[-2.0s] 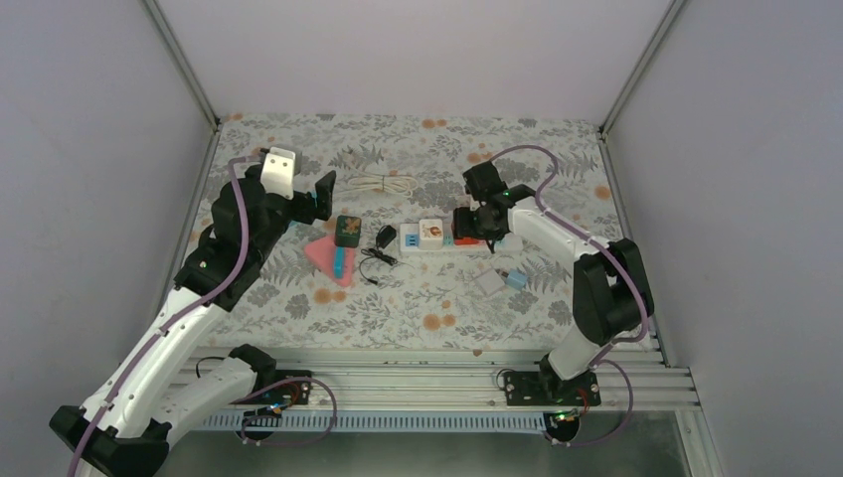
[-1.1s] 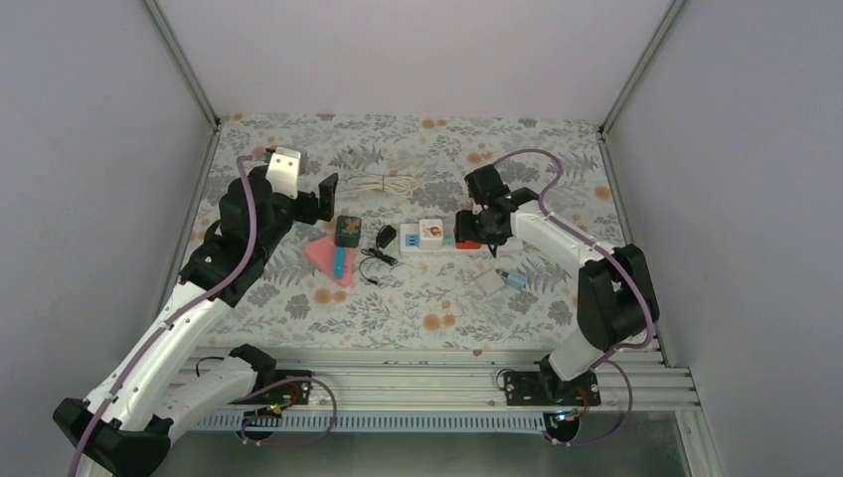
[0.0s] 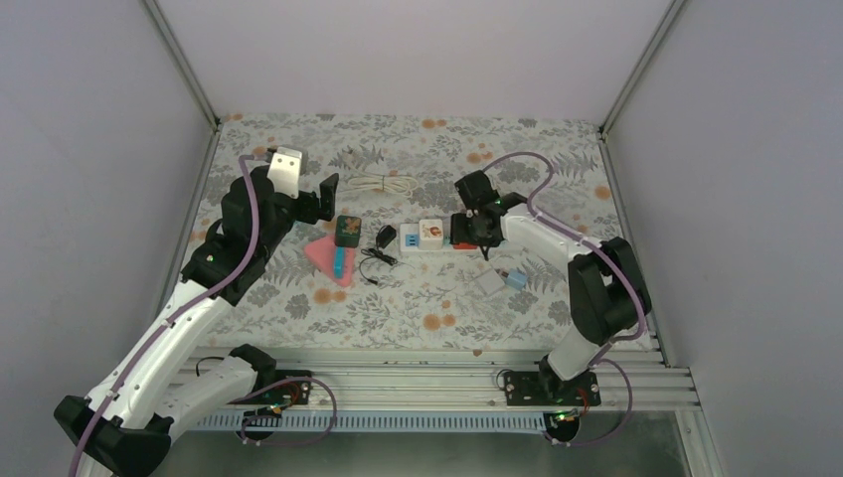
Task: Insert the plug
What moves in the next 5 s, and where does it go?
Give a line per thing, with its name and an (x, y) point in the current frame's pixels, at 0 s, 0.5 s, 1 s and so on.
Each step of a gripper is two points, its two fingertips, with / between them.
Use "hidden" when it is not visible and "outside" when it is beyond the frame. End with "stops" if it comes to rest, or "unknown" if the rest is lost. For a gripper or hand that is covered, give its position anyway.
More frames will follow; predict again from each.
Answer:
white charger plug: (490, 283) (490, 283) (490, 283) hidden hidden hidden hidden hidden (458, 211) (435, 200) (434, 199)
robot's left gripper: (289, 164)/(337, 176) (288, 164)/(336, 175) (288, 164)/(336, 176) (295, 166)/(342, 179) (298, 163)/(344, 178) (300, 163)/(346, 179) (301, 163)/(346, 179) (304, 164)/(349, 180) (351, 157)/(382, 187) (408, 174)/(420, 226) (429, 168)/(436, 208)
robot's right gripper: (454, 236)/(478, 238) (451, 236)/(476, 237) (448, 226)/(474, 228) (471, 210)/(512, 219) (483, 257)/(515, 272) (473, 277)/(509, 295) (477, 278)/(507, 288) (470, 268)/(499, 275) (449, 200)/(471, 209) (425, 184)/(434, 194) (425, 184)/(428, 196)

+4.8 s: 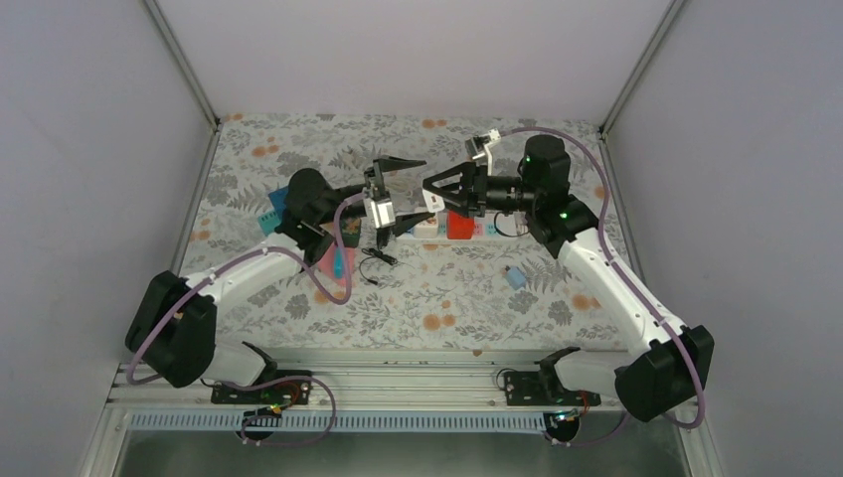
robot's left gripper: (425, 164)/(434, 214) (431, 173)/(436, 205) (435, 173)/(441, 210) (436, 180)/(440, 208) (436, 178)/(441, 205) (435, 183)/(440, 208) (431, 174)/(441, 208) (388, 161)/(418, 198) (286, 145)/(334, 143) (282, 167)/(329, 166) (283, 167)/(330, 166)
robot's right gripper: (425, 184)/(429, 196) (426, 185)/(429, 197) (423, 185)/(427, 198) (422, 187)/(430, 202) (434, 193)/(462, 192) (421, 199)/(444, 196) (426, 195)/(437, 195) (476, 187)/(488, 188) (495, 219)/(506, 220) (491, 224)/(502, 224) (491, 226)/(503, 227)

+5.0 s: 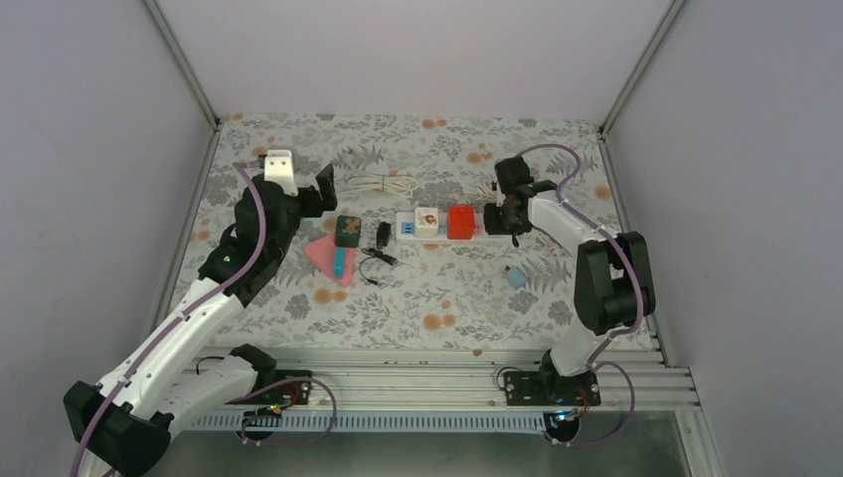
light blue plug: (516, 278) (516, 278) (516, 278) (516, 278) (516, 278) (516, 278) (509, 283) (501, 286) (489, 273) (460, 221) (442, 195)
robot's left gripper: (284, 167)/(331, 167) (284, 167)/(331, 167) (285, 168)/(332, 168) (287, 168)/(333, 169) (290, 167)/(336, 169) (290, 167)/(336, 169) (290, 167)/(337, 169) (292, 167)/(338, 170) (295, 167)/(341, 171) (350, 173)/(389, 189) (411, 187)/(441, 212)
robot's right gripper: (491, 227)/(503, 227) (490, 229)/(502, 230) (489, 229)/(502, 230) (494, 209)/(534, 217) (498, 248)/(533, 264) (491, 261)/(525, 275) (496, 271)/(515, 279) (485, 275)/(513, 284) (484, 274)/(502, 279) (452, 202)/(460, 215) (438, 177)/(437, 194)

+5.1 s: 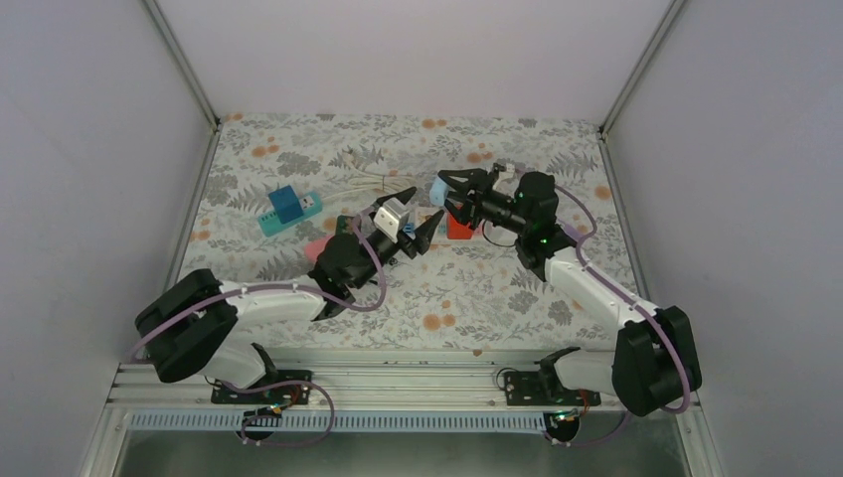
light blue plug: (439, 192) (439, 190) (443, 187) (428, 175) (417, 191) (406, 207) (398, 219) (414, 208) (430, 183) (423, 181) (423, 183)
robot's left gripper: (417, 189)/(443, 211) (427, 184)/(449, 200) (440, 186)/(452, 195) (424, 177)/(434, 185) (405, 191)/(413, 197) (401, 210)/(409, 215) (399, 209)/(410, 216) (368, 179)/(396, 193) (379, 171)/(408, 191) (408, 178)/(432, 199) (416, 181)/(426, 189)
robot's right gripper: (439, 175)/(437, 193) (440, 174)/(437, 192) (442, 170)/(439, 196) (449, 174)/(471, 177) (404, 219)/(431, 181) (398, 225)/(417, 187) (395, 222)/(404, 202) (404, 220)/(416, 202) (421, 170)/(436, 166) (408, 176)/(419, 181) (408, 175)/(421, 184)

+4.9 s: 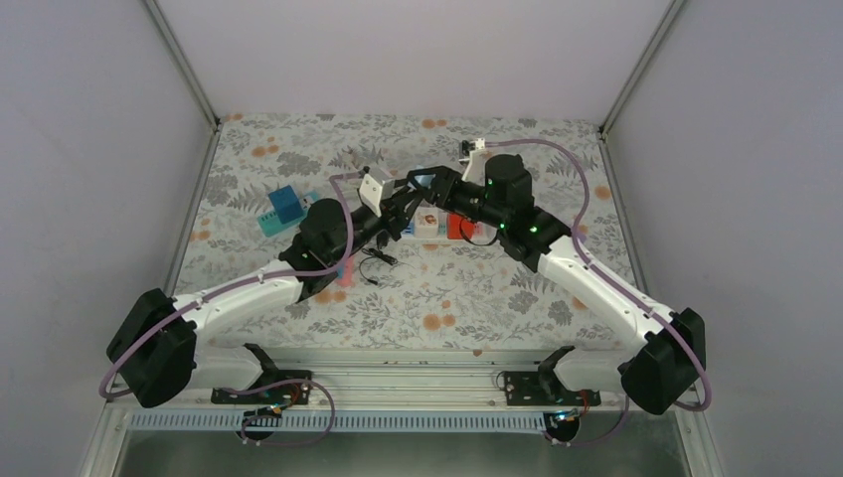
light blue plug: (423, 181) (425, 199) (434, 210) (453, 199) hidden hidden hidden hidden hidden hidden hidden
robot's left gripper: (416, 181)/(425, 189) (422, 198)/(429, 210) (431, 208)/(435, 223) (425, 188)/(439, 225) (365, 160)/(405, 181) (312, 138)/(361, 154) (324, 147)/(371, 165) (326, 148)/(373, 165) stops
robot's right gripper: (408, 176)/(419, 183) (427, 179)/(442, 186) (428, 203)/(445, 207) (436, 202)/(446, 205) (524, 180)/(539, 189) (538, 198)/(553, 207) stops

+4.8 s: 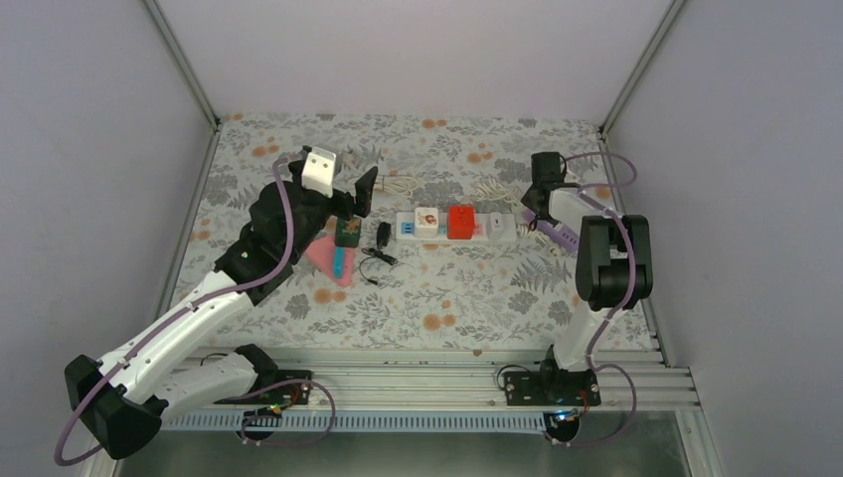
black power adapter with cable: (383, 235) (383, 235) (383, 235) (383, 235) (383, 235) (381, 237) (396, 225) (423, 203) (426, 213) (427, 220) (428, 223)
robot's left gripper: (329, 151)/(376, 168) (332, 151)/(378, 168) (375, 168)/(399, 177) (381, 206)/(400, 214) (378, 222)/(394, 229) (377, 235)/(387, 238) (388, 197)/(398, 203) (422, 199)/(428, 209) (428, 212)/(431, 224) (427, 219)/(429, 230) (428, 220)/(430, 232)
robot's right gripper: (539, 202)/(553, 211) (534, 204)/(559, 220) (533, 180)/(560, 198) (521, 193)/(545, 209) (520, 193)/(542, 208) (519, 191)/(541, 207) (475, 188)/(499, 197) (433, 195)/(453, 191) (430, 212)/(440, 197) (430, 224)/(431, 206) (430, 229)/(429, 215)

